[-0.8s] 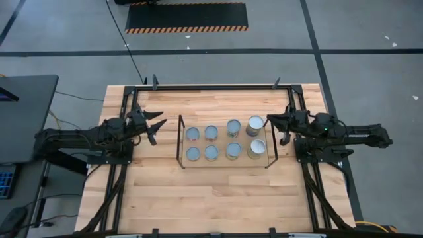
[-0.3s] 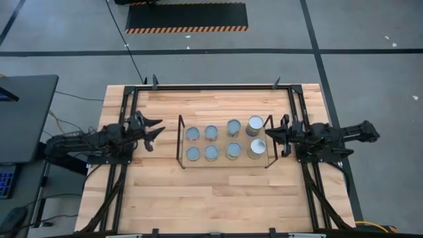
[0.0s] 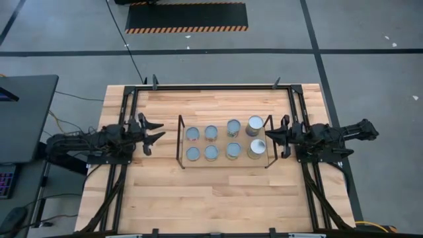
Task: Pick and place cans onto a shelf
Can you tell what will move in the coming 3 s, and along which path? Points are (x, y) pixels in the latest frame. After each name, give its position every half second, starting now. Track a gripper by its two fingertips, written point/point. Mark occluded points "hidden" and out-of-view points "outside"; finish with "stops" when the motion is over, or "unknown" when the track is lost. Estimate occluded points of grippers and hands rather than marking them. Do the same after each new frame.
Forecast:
robot's left gripper: (164, 125)/(165, 132) (166, 136)/(166, 144) stops

